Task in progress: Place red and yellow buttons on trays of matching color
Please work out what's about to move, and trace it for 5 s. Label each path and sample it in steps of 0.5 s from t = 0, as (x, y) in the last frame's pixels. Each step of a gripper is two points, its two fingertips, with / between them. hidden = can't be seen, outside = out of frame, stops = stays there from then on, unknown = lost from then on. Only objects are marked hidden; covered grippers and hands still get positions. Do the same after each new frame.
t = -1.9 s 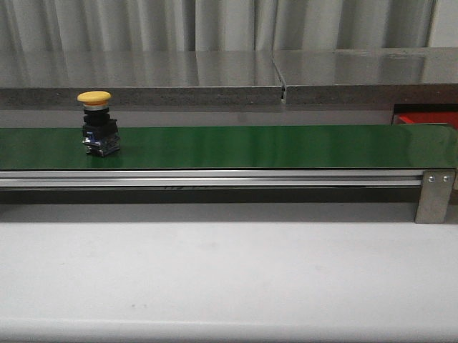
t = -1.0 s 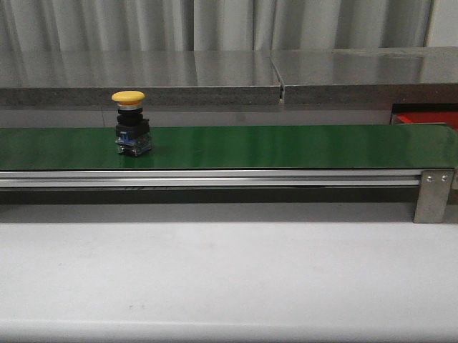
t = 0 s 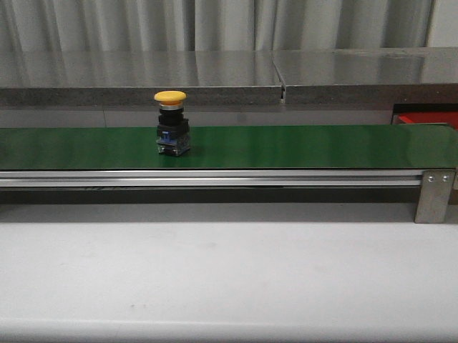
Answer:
yellow push button: (172, 124) (192, 124) (212, 123) (230, 123) (250, 123) (270, 123) (289, 122) (309, 122) (327, 122) (344, 121) (360, 120)
red push button: hidden hidden (0, 123) (0, 122) (14, 122) (31, 122) (49, 122) (67, 121) (86, 121) (104, 121) (123, 121)
robot's right gripper: outside outside outside outside outside outside outside (426, 23)/outside (371, 52)/(417, 48) (341, 76)/(383, 74) (354, 111)/(380, 110)

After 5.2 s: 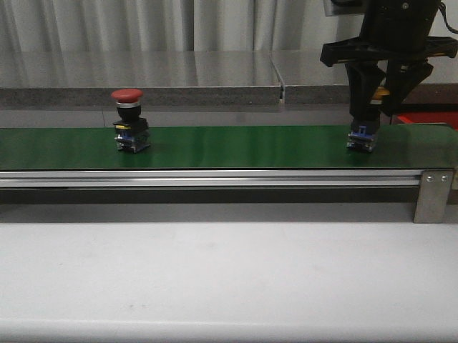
yellow push button: (367, 119) (392, 80) (442, 74) hidden hidden hidden hidden hidden hidden hidden hidden
red push button: (131, 121) (149, 121) (168, 121) (188, 120) (208, 120) (229, 119) (250, 119) (269, 119) (287, 119) (308, 119) (328, 119)
robot's right gripper: (354, 110)/(379, 109) (379, 70)/(406, 69) (452, 64)/outside outside outside outside outside outside outside (400, 77)/(442, 77) (345, 91)/(380, 92)

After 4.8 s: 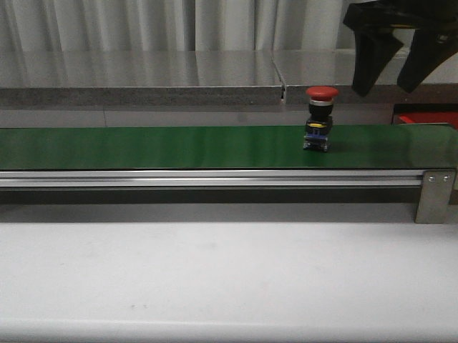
red push button: (320, 119) (339, 119) (353, 118) (437, 98) hidden (457, 121) (457, 126) (457, 131) (457, 136) stops
robot's right gripper: (362, 83)/(400, 83) (328, 101)/(362, 102) (330, 107)/(351, 107) (411, 85)/(434, 86) outside (449, 101)/outside (441, 120)/outside (433, 112)/outside (454, 67)/outside outside outside

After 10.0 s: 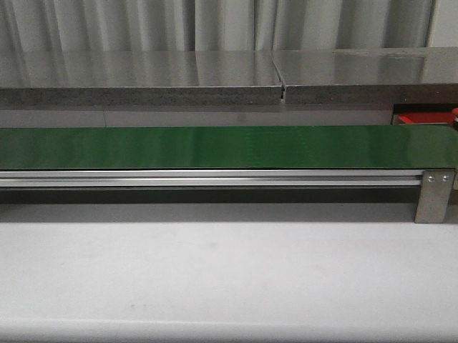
yellow push button: hidden hidden hidden hidden hidden hidden (0, 124) (4, 124) (18, 124) (37, 124) (57, 124)

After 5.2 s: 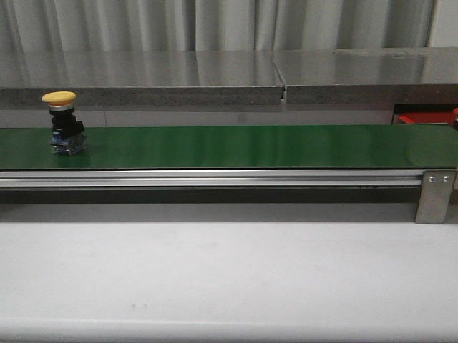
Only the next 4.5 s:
yellow push button: (65, 124) (84, 123) (103, 123) (125, 123) (146, 123) (166, 123) (186, 123) (206, 123) (226, 122) (246, 122)
red push button: hidden hidden hidden hidden hidden hidden hidden hidden (0, 129) (12, 128)

